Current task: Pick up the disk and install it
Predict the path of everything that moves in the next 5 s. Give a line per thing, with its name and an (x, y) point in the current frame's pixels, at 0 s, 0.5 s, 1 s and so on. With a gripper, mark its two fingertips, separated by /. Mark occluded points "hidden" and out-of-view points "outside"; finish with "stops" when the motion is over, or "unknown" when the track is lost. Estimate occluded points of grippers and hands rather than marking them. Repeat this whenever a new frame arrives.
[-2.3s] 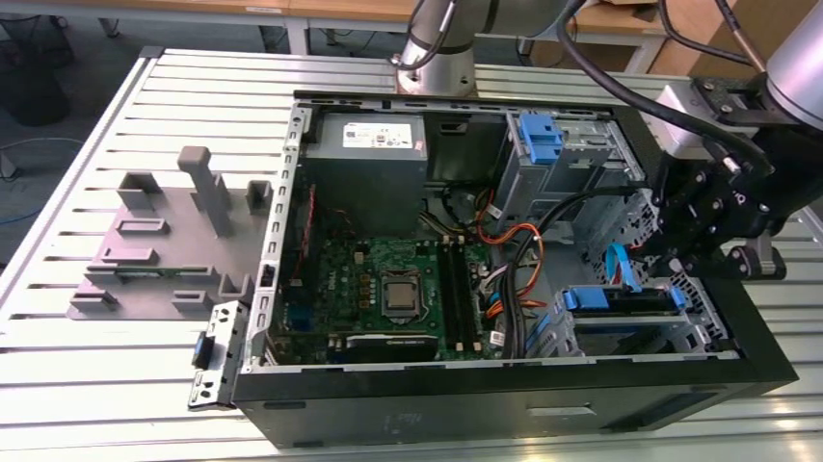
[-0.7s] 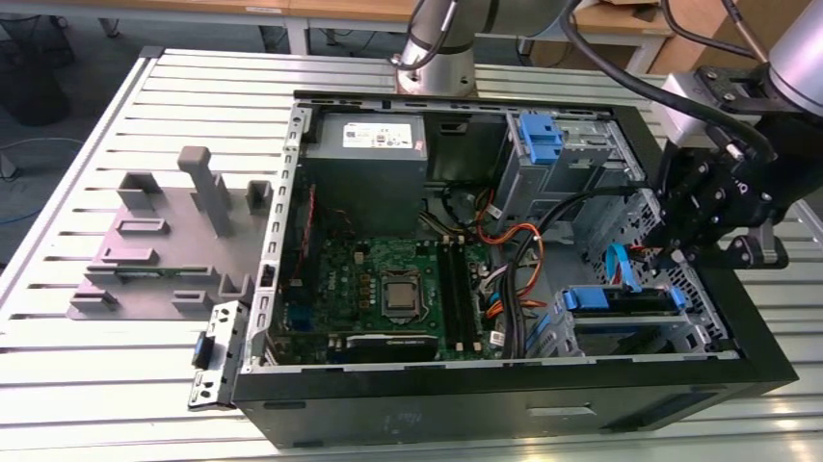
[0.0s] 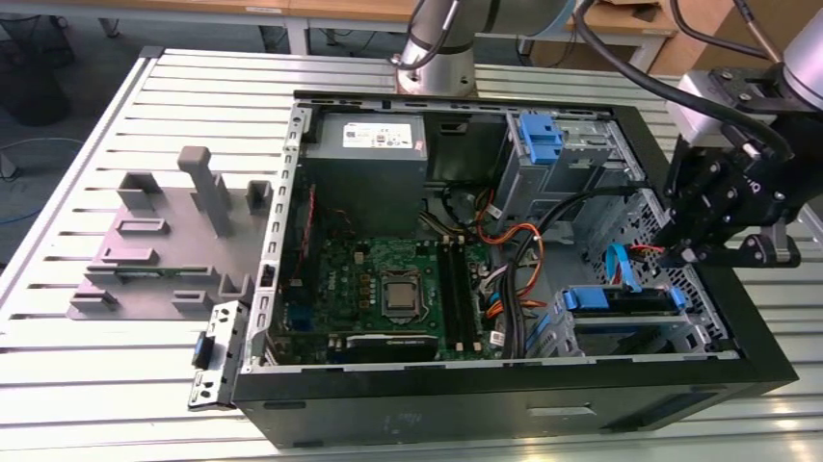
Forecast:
black robot gripper: (653, 243)/(660, 262) (660, 243)/(668, 262) (664, 245)/(672, 265) (661, 248)/(669, 268) (658, 250)/(666, 271) (650, 251)/(656, 271) (641, 252)/(648, 271) (635, 254)/(642, 273) stops

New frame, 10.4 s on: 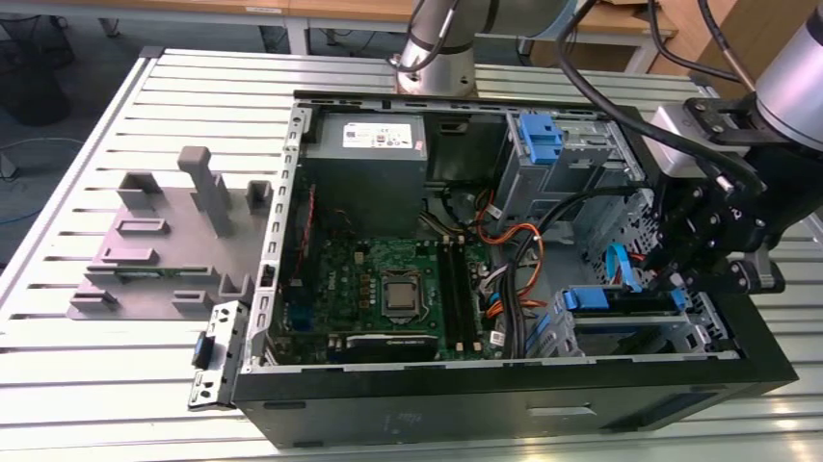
black robot gripper: (643, 264)/(649, 285) (643, 264)/(649, 285) (643, 264)/(649, 285) (645, 262)/(651, 283) (649, 257)/(657, 278) (657, 254)/(664, 274) (667, 255)/(671, 274) (667, 254)/(671, 273) (664, 252)/(669, 272) (660, 251)/(666, 270) (660, 253)/(663, 268)

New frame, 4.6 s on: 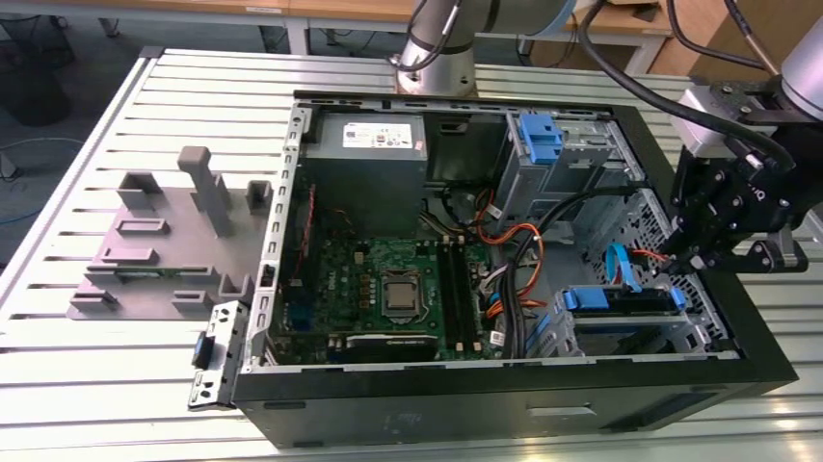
black robot gripper: (660, 250)/(665, 269) (660, 254)/(662, 268) (658, 256)/(660, 267) (656, 257)/(657, 268) (649, 260)/(651, 270) (648, 266)/(649, 277) (650, 272)/(651, 283) (655, 277)/(656, 288) (658, 281)/(659, 292) stops

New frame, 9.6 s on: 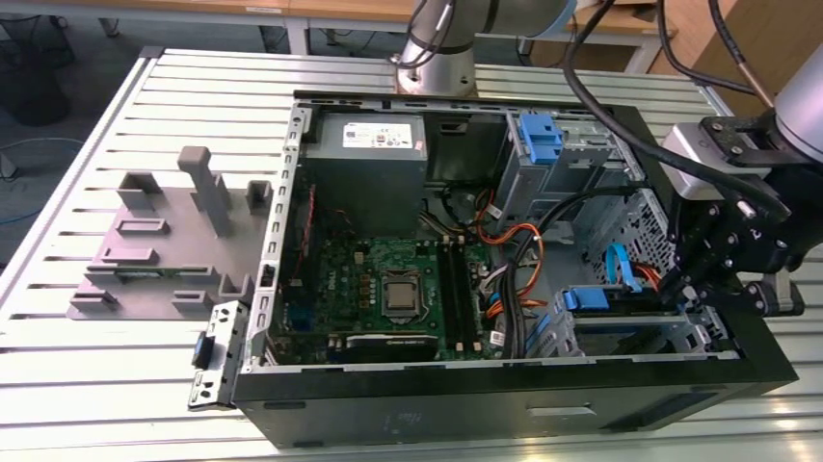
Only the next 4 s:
black robot gripper: (661, 287)/(662, 299) (655, 282)/(656, 293) (650, 279)/(651, 290) (646, 278)/(647, 289) stops

